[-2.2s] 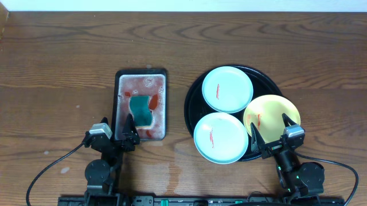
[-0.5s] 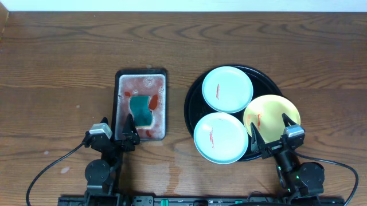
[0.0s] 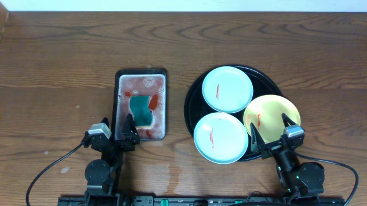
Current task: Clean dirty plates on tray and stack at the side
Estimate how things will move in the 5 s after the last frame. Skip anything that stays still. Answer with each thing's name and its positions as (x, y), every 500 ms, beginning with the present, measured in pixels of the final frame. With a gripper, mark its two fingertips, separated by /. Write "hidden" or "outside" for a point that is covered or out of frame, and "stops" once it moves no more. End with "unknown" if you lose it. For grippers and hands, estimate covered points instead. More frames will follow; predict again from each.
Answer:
robot's left gripper: (107, 119)/(129, 115) (108, 113)/(132, 113) (105, 109)/(131, 103) (116, 122)/(143, 113) (134, 115)/(153, 110) (140, 112)/(141, 112) (131, 110)/(147, 107) (140, 112)/(141, 111) (132, 109)/(145, 106) (139, 118)/(140, 118) (136, 103)/(137, 103)
robot's right gripper: (252, 124)/(280, 115) (250, 126)/(278, 112) (251, 103)/(280, 95) (244, 101)/(267, 98) (243, 100)/(264, 98) (244, 107)/(263, 105) (246, 113)/(264, 113) (238, 141)/(253, 141) (236, 144)/(251, 145) (235, 145)/(248, 147) (242, 133)/(242, 133)

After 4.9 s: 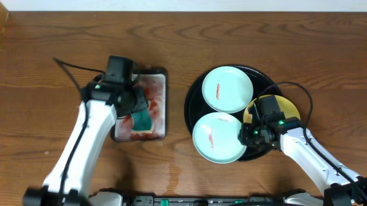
green and yellow sponge: (141, 116) (141, 116) (141, 116) (141, 116) (141, 116) (141, 116) (141, 117) (140, 117) (153, 110) (204, 110) (213, 123)
pale green plate: (220, 137) (218, 139) (215, 138) (215, 133) (218, 125) stops
pale green plate: (228, 89) (228, 89) (228, 89) (231, 89) (238, 88) stops
yellow plate: (272, 120) (272, 121) (272, 122) (273, 122) (276, 123) (278, 122) stops
robot's left gripper: (137, 103)/(138, 103) (133, 106)/(140, 104) (134, 110)/(141, 108) (134, 110)/(141, 108) (134, 110)/(142, 108) (134, 115)/(146, 112) (139, 122)/(150, 119) (141, 122)/(143, 122) (157, 111)/(159, 111) (203, 114)/(205, 114) (208, 125)/(210, 125)
robot's right gripper: (239, 137)/(244, 138) (237, 126)/(245, 128) (236, 145)/(245, 146) (238, 140)/(238, 140) (245, 124)/(245, 124) (238, 129)/(241, 129) (233, 135)/(241, 134) (238, 133)/(246, 133) (239, 128)/(246, 127) (240, 122)/(240, 122) (239, 123)/(239, 123)

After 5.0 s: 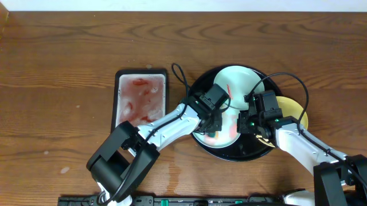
green and yellow sponge: (213, 123) (205, 120) (222, 119) (230, 117) (220, 111) (204, 108) (215, 123) (228, 119) (221, 110) (205, 102) (208, 97)
pale green plate: (239, 88) (239, 89) (248, 87) (251, 85) (250, 85) (249, 85) (243, 84) (244, 83) (246, 83) (247, 84) (250, 85)
yellow plate: (280, 121) (276, 126) (278, 125) (278, 125) (277, 126) (277, 126) (278, 119) (278, 120) (277, 123) (276, 125) (273, 133)
robot's left gripper: (208, 125)/(210, 125) (199, 123)/(201, 124) (225, 123)/(226, 123) (231, 119)/(233, 119) (218, 114)/(219, 114) (196, 111)/(197, 111) (214, 130)/(215, 130) (226, 126)/(227, 126) (224, 103)/(225, 103) (195, 101)/(196, 101) (201, 94)/(203, 94)

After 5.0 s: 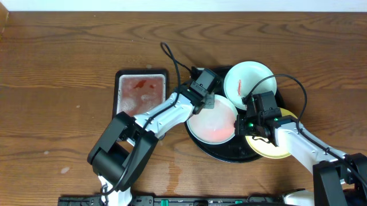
green and yellow sponge: (208, 97) (215, 106) (203, 119) (173, 115) (144, 124) stops
pale green plate: (213, 119) (213, 124) (214, 129) (215, 129) (218, 130) (228, 120) (223, 113) (214, 115) (216, 114) (217, 113) (221, 110)
pale green plate: (250, 85) (243, 83) (235, 82) stops
yellow plate: (273, 133) (276, 125) (275, 116) stops
robot's left gripper: (201, 94)/(203, 94) (216, 109)/(218, 109) (202, 126)/(204, 126) (162, 107)/(164, 106) (133, 114)/(146, 111) (122, 110)/(145, 105) stops
robot's right gripper: (236, 126)/(236, 126) (237, 126)/(237, 126) (238, 125)/(238, 125) (237, 126)/(237, 126) (244, 129)/(244, 129) (256, 114)/(256, 114) (245, 107)/(245, 107) (234, 110)/(234, 110) (236, 109)/(236, 109) stops

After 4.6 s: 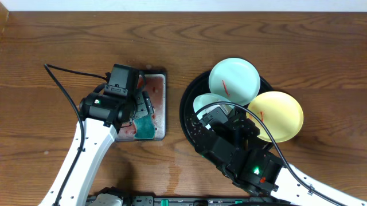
pale green plate: (217, 113) (222, 109) (223, 110) (220, 112) (220, 112) (260, 99) (321, 86) (325, 103) stops
yellow plate: (275, 117) (275, 117) (275, 117) (275, 117) (275, 117) (275, 117) (275, 117) (275, 117) (275, 117) (274, 117) (267, 118)
robot's right gripper: (236, 109)/(236, 109) (236, 109)/(236, 109) (233, 108)/(233, 108) (233, 108)/(233, 108) (238, 107)/(238, 107) (284, 94)/(284, 94) (354, 109)/(354, 109) (344, 106)/(349, 115) (302, 110)/(313, 116) (300, 118)/(306, 121) (299, 131)/(299, 131)

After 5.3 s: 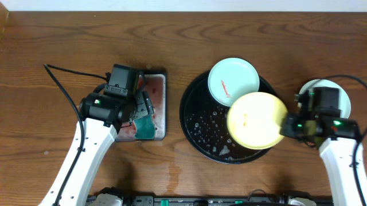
green and yellow sponge: (144, 124) (144, 124) (144, 124) (144, 124) (145, 125) (147, 124) (145, 120) (146, 117) (180, 118) (214, 128) (212, 127)
yellow plate: (257, 121) (224, 132) (224, 132) (224, 132) (224, 132) (224, 132) (224, 132) (224, 132) (223, 132) stops
robot's left gripper: (120, 110)/(145, 104) (120, 110)/(145, 104) (126, 115)/(149, 108) (142, 121)/(147, 120) (136, 120)/(149, 118) (142, 123)/(148, 122) (142, 119)/(143, 119) (142, 112)/(143, 112) (179, 113)/(181, 113) (220, 119)/(222, 119) (206, 126)/(207, 126)
robot's right gripper: (283, 125)/(283, 125) (245, 131)/(252, 133) (248, 116)/(257, 115) (247, 118)/(255, 116) (247, 119)/(255, 118) (247, 120)/(256, 119) (250, 121)/(258, 121) (249, 125)/(255, 125) (244, 128)/(247, 128) stops

